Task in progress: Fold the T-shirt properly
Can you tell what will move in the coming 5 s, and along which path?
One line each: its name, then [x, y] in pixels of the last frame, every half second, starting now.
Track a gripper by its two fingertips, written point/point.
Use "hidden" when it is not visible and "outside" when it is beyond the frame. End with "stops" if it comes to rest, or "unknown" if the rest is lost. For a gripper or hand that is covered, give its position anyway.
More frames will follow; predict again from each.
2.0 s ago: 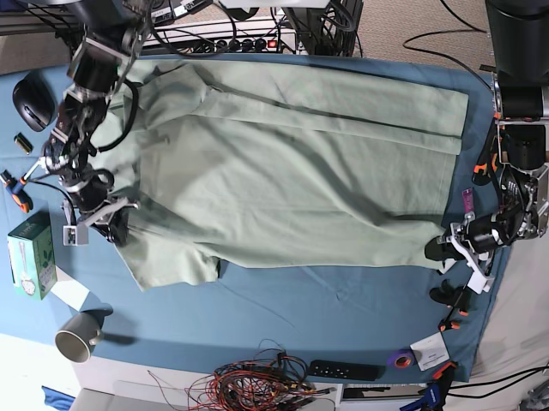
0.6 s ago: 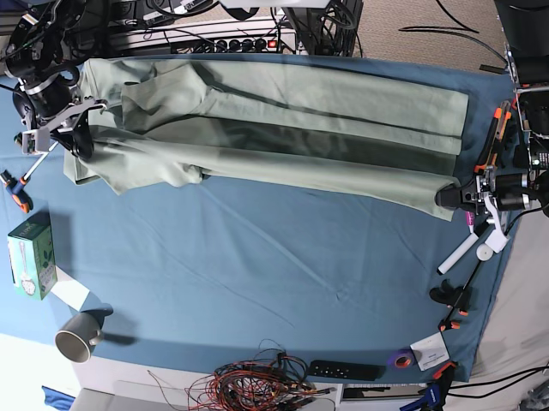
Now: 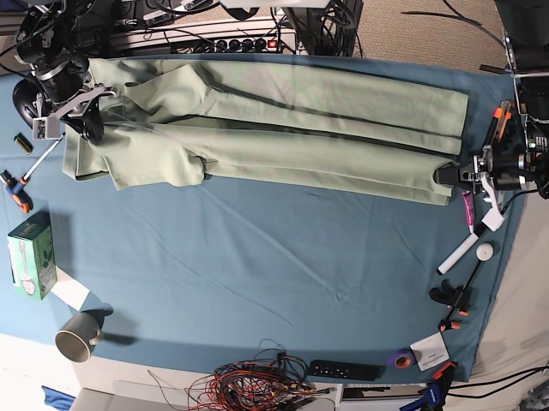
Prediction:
orange and black utility knife: [494, 142] [492, 142] [488, 140] [484, 138] [481, 134] [477, 127] [476, 126] [476, 126] [481, 123] [484, 121] [479, 120]
robot's left gripper: [440, 187]/[439, 187] [476, 186]/[468, 187] [465, 168]/[459, 169] [454, 166]/[448, 168] [448, 161]/[440, 159] [442, 150]/[435, 148] [442, 150]/[434, 148] [441, 157]/[433, 155] [468, 154]/[459, 152] [454, 155]/[445, 154] [447, 157]/[438, 156]
robot's right gripper: [103, 132]/[102, 132] [110, 131]/[91, 132] [110, 131]/[91, 132] [110, 131]/[91, 132] [110, 131]/[91, 132] [110, 131]/[90, 133] [110, 132]/[90, 133] [117, 131]/[98, 131] stops

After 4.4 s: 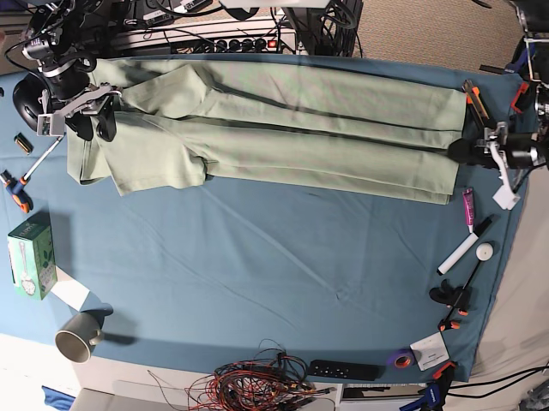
light green polo T-shirt: [264, 128] [258, 127] [253, 126] [245, 126] [230, 125] [215, 124] [208, 124] stops
orange and black utility knife: [486, 121] [480, 120] [475, 119] stops
robot's left gripper: [460, 154]/[451, 152] [448, 157]/[439, 155] [430, 146]/[429, 146] [383, 154]/[381, 153] [298, 134]/[297, 132] [262, 149]/[260, 147] [245, 147]/[235, 129] [254, 150]/[253, 148] [305, 159]/[304, 159] [292, 150]/[291, 150] [244, 160]/[244, 160]

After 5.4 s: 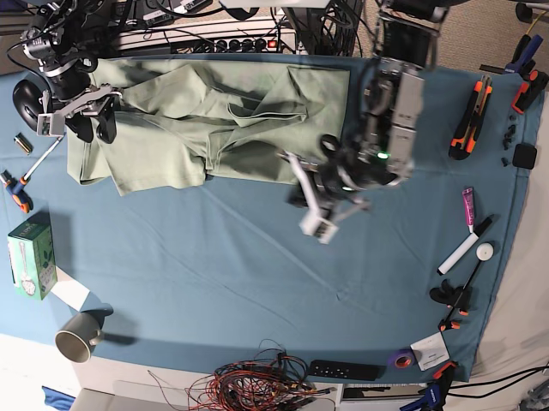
light green polo T-shirt: [207, 124] [207, 124] [206, 124] [204, 124] [204, 124] [204, 124] [204, 124] [205, 124] [207, 124] [214, 125] [247, 129]
robot's left gripper: [288, 203]/[287, 203] [334, 158]/[334, 158] [314, 129]/[314, 129] [241, 98]/[241, 97] [272, 114]/[265, 105] [312, 130]/[304, 123] [312, 130]/[305, 123] [312, 131]/[305, 123] [313, 132]/[305, 124] [326, 142]/[317, 135] [358, 152]/[349, 145]
robot's right gripper: [117, 132]/[98, 133] [116, 133]/[97, 133] [115, 139]/[96, 139] [115, 140]/[96, 141] [105, 135]/[85, 134] [66, 136]/[40, 132] [84, 133]/[64, 128] [92, 130]/[80, 123] [103, 125]/[93, 119] [109, 140]/[107, 140] [245, 144]/[243, 145]

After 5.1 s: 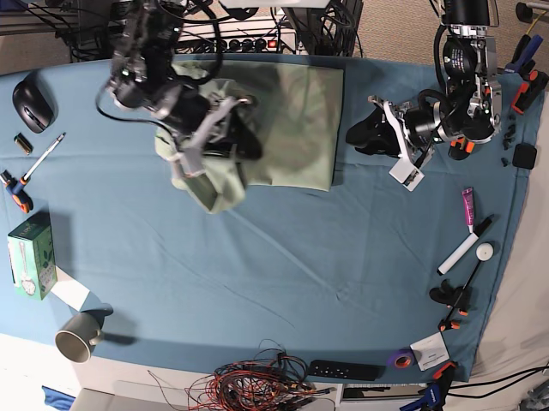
light green polo T-shirt: [253, 130] [258, 129] [263, 128] [266, 126] [267, 123] stops
robot's left gripper: [359, 152]/[350, 145] [359, 152]/[350, 145] [359, 152]/[350, 145] [361, 153]/[349, 143] [370, 158]/[358, 147] stops
robot's right gripper: [261, 145]/[258, 147] [302, 132]/[299, 134] [304, 110]/[302, 112] [318, 116]/[301, 130] [324, 117]/[308, 132] [310, 113]/[292, 127] [315, 114]/[295, 133] [302, 99]/[278, 124] [290, 109]/[263, 130] [330, 110]/[303, 132] [310, 119]/[279, 137]

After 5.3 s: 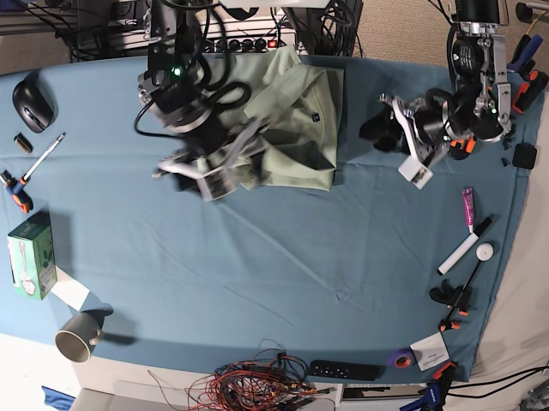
light green polo T-shirt: [266, 121] [266, 121] [266, 121] [265, 121] [266, 121] [269, 122] [280, 128] [286, 136] [278, 146] [284, 150] [285, 146]
robot's left gripper: [376, 151]/[363, 141] [375, 119]/[359, 109] [355, 94]/[341, 84] [304, 66]/[291, 52] [312, 81]/[298, 69] [331, 96]/[322, 90] [348, 132]/[345, 130] [333, 183]/[330, 181] [318, 202]/[315, 199] [315, 208]/[312, 205] [359, 237]/[342, 221]
robot's right gripper: [265, 169]/[230, 186] [194, 158]/[165, 167] [202, 159]/[181, 163] [205, 175]/[186, 177] [234, 161]/[214, 168] [224, 166]/[221, 167] [232, 137]/[229, 138] [234, 108]/[231, 108] [242, 110]/[239, 111] [259, 106]/[256, 107] [251, 105]/[235, 110]

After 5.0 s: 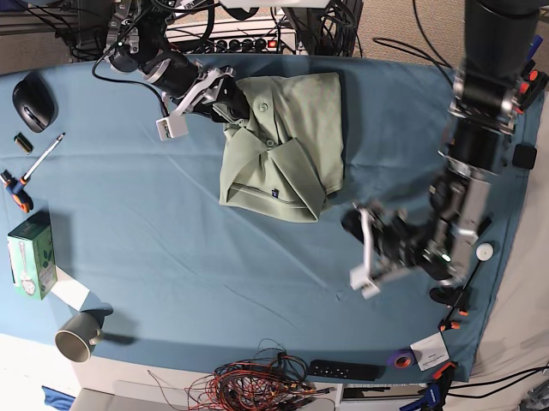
robot's left gripper: [359, 237]/[342, 221] [396, 241]/[384, 231] [360, 176]/[359, 175] [300, 119]/[300, 118] [302, 99]/[302, 98] [317, 100]/[316, 100] [324, 95]/[323, 95] [325, 95]/[325, 95] [326, 96]/[325, 96] [331, 97]/[331, 96] [386, 114]/[386, 114]
robot's right gripper: [251, 105]/[235, 110] [169, 170]/[154, 173] [220, 176]/[220, 176] [237, 174]/[236, 175] [248, 186]/[248, 186] [224, 212]/[224, 212] [213, 239]/[213, 239] [269, 148]/[269, 148] [257, 111]/[257, 111] [221, 114]/[221, 115] [198, 111]/[198, 111]

